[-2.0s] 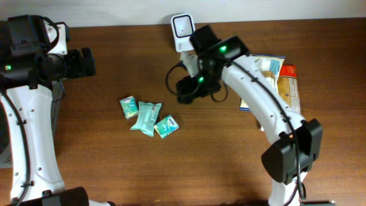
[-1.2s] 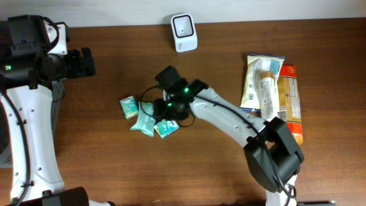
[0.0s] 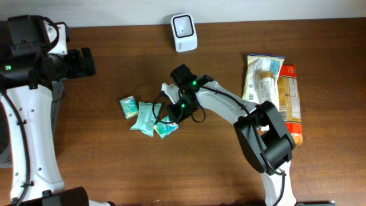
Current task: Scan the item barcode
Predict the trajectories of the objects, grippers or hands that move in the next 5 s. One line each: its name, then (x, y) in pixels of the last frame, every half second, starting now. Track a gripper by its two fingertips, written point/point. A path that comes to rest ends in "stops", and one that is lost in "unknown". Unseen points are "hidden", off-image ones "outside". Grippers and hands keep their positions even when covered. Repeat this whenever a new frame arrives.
small teal tissue pack: (166, 127) (167, 126) (167, 125) (166, 126) (164, 128) (164, 128) (164, 128) (164, 129) (194, 113) stops
robot's right gripper: (171, 119)/(171, 119) (186, 108)/(194, 107) (161, 113)/(170, 101) (168, 129)/(176, 119) (171, 131)/(174, 128) (189, 110)/(189, 110) (154, 140)/(157, 137) (152, 137)/(153, 135) (182, 101)/(186, 101) (194, 99)/(208, 98) (197, 116)/(204, 115)

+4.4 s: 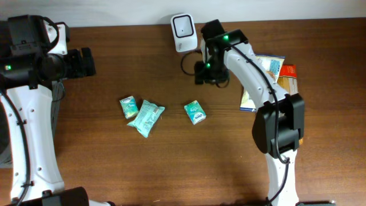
small teal tissue pack: (195, 112) (195, 113) (191, 100) (192, 80) (193, 75) hidden hidden hidden (287, 83) (294, 88) (304, 96)
robot's right gripper: (196, 84)/(208, 83) (197, 116)/(206, 115) (196, 116)/(196, 116) (197, 82)/(197, 82) (194, 90)/(194, 90) (198, 15)/(198, 15) (187, 24)/(187, 24) (186, 29)/(186, 29) (268, 83)/(269, 83) (285, 84)/(294, 88) (191, 79)/(205, 78)

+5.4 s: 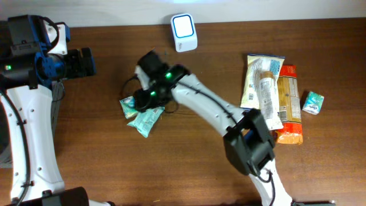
teal wipes pouch: (146, 118) (145, 119) (150, 121) (154, 121) (158, 121) (163, 113) (177, 73) (188, 40) hidden (188, 8) hidden
robot's right gripper: (135, 108)/(149, 103) (119, 125)/(132, 118) (154, 132)/(166, 126) (157, 101)/(172, 94) (153, 120)/(162, 117) (175, 105)/(176, 105) (224, 57)/(225, 57) (194, 19)/(194, 19) (192, 5)/(192, 5) (190, 9)/(191, 8) (209, 45)/(210, 45)

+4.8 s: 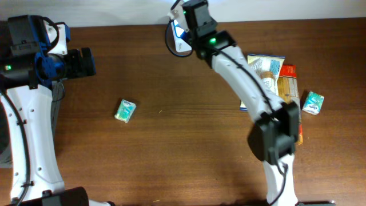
teal wipes pouch: hidden (242, 100) (251, 116) (248, 118) stops
small teal tissue pack: (125, 111) (125, 111) (125, 111) (125, 111) (125, 111) (130, 113) (140, 115) (140, 115) hidden (152, 110) (152, 109)
robot's right gripper: (195, 22)/(195, 22) (245, 81)/(246, 81) (250, 112)/(270, 109) (160, 70)/(176, 69) (126, 104)/(139, 103) (130, 111)/(131, 111) (164, 106)/(164, 106) (127, 107)/(137, 103) (125, 128)/(137, 124) (148, 117)/(160, 114) (155, 98)/(167, 93)

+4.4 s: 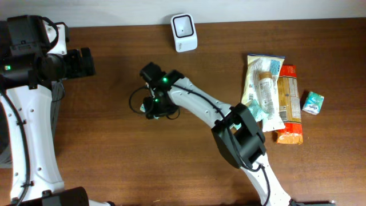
small teal tissue pack: (152, 110) (152, 109) (153, 109) (153, 108) (153, 108) (153, 109) (153, 112) (158, 104) (172, 65) (182, 59) hidden
robot's right gripper: (147, 118)/(158, 115) (155, 98)/(167, 94) (155, 98)/(168, 94) (155, 97)/(168, 93) (152, 104)/(165, 99) (154, 108)/(163, 105) (157, 113)/(162, 111) (165, 108)/(165, 108) (186, 68)/(186, 68) (189, 67)/(189, 67) (197, 62)/(197, 62)

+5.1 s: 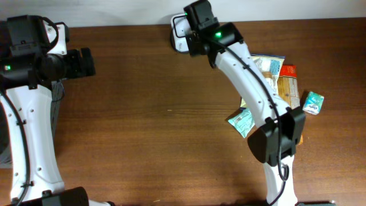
small teal tissue pack: hidden hidden hidden (227, 49) (277, 89) (287, 97) stops
robot's right gripper: (201, 40)/(201, 40) (193, 25)/(194, 25) (191, 32)/(191, 31) (280, 70)/(280, 70) (280, 83)/(293, 88) (263, 77)/(301, 75) (275, 59)/(317, 53) (262, 118)/(298, 109) (247, 127)/(276, 120) stops

